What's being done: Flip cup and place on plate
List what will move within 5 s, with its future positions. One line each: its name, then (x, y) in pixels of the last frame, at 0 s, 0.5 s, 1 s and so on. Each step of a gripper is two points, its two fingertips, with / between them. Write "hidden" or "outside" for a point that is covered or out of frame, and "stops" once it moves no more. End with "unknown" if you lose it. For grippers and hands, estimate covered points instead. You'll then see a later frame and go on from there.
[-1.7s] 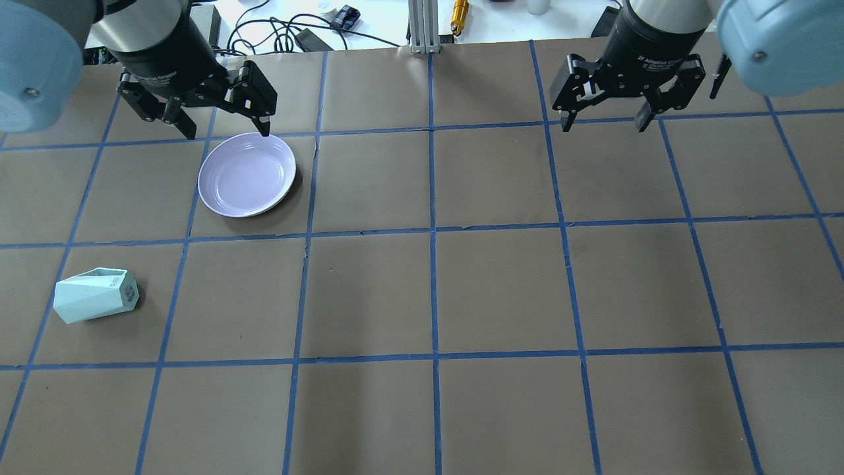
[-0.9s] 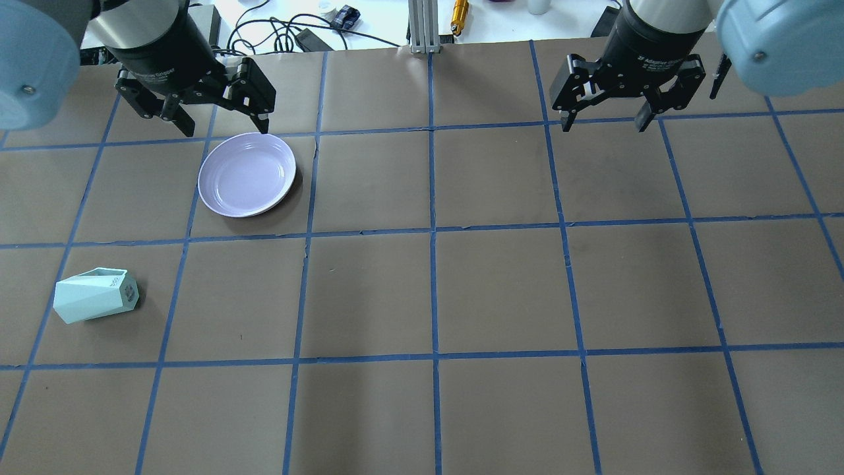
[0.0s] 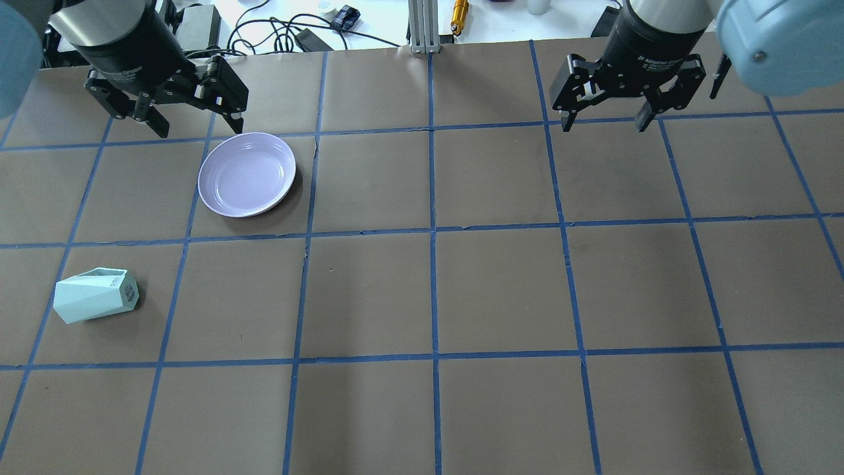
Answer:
mint green faceted cup: (96, 296) (96, 296) (96, 296) (96, 296) (96, 296) (96, 296) (96, 296) (96, 296) (96, 296) (92, 288) (84, 275)
robot's left gripper: (171, 133)/(238, 129) (87, 143)/(153, 139) (13, 173)/(75, 168) outside/(22, 205) outside/(14, 227) outside/(18, 248) (19, 282)/(32, 265) (47, 290)/(52, 270) (70, 296)/(68, 276) (82, 299)/(76, 283) (80, 290)/(79, 288)

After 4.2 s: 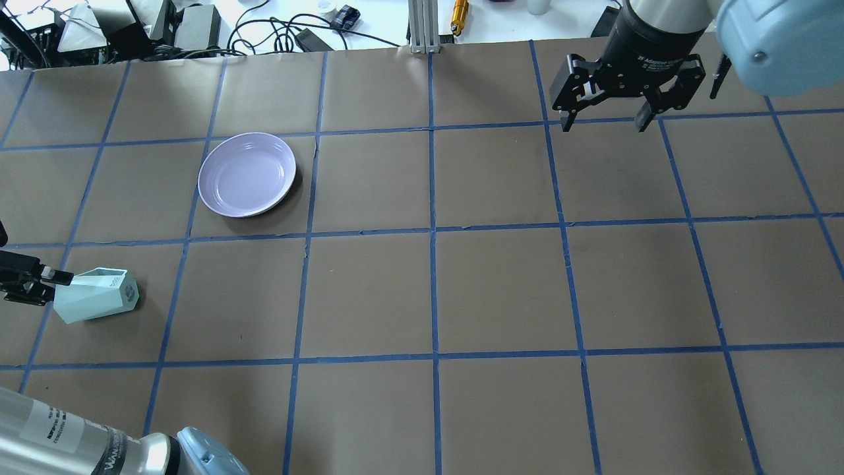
mint green faceted cup: (96, 296) (89, 283) (81, 270) (80, 238) (111, 180) (162, 158) (198, 156) (227, 156) (235, 160) stops
robot's left gripper: (75, 298)/(71, 279) (84, 297)/(80, 287) (76, 282)/(75, 281) (65, 236)/(65, 235) (105, 177)/(106, 176) (169, 155)/(171, 155) (206, 152)/(208, 153) (240, 160)/(242, 160) (246, 166)/(248, 167) (245, 170)/(247, 171) (233, 160)/(253, 167)

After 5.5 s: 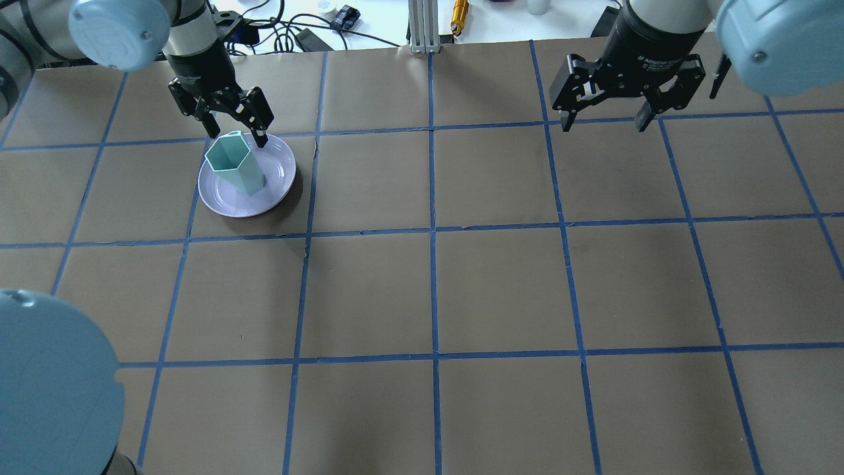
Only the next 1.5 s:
robot's left gripper: (218, 137)/(262, 146) (211, 142)/(265, 146) (191, 152)/(253, 153) (193, 172)/(259, 169)

